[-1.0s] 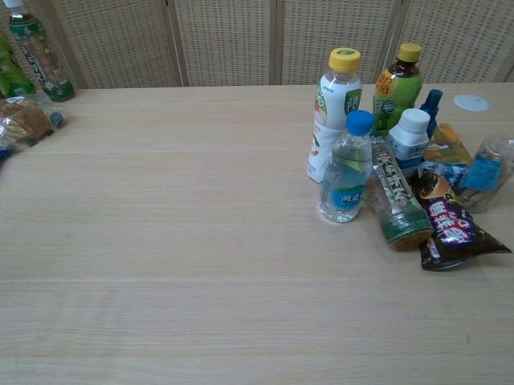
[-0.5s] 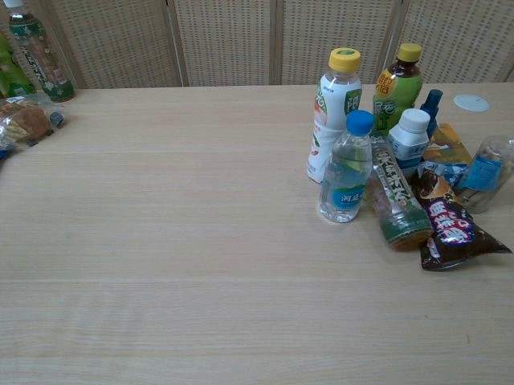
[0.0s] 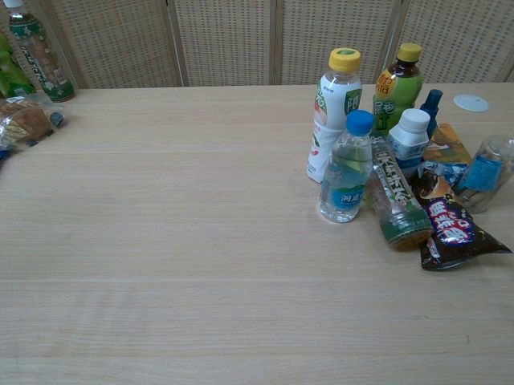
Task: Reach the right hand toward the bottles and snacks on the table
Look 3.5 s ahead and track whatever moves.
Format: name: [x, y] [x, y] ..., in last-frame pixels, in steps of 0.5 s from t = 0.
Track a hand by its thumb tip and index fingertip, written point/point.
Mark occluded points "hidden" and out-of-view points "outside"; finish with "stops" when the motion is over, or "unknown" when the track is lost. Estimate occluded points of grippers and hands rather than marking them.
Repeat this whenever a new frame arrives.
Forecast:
clear plastic jar with blue label: [486, 174] [486, 174] [486, 174] [486, 174] [487, 175] [491, 175] [500, 150] [506, 116]
right robot hand: outside [511, 149]/[500, 62] [486, 177]/[476, 101] [484, 183]/[470, 110] [480, 184]/[470, 129] [485, 180]/[482, 150] [493, 174]/[492, 145] outside

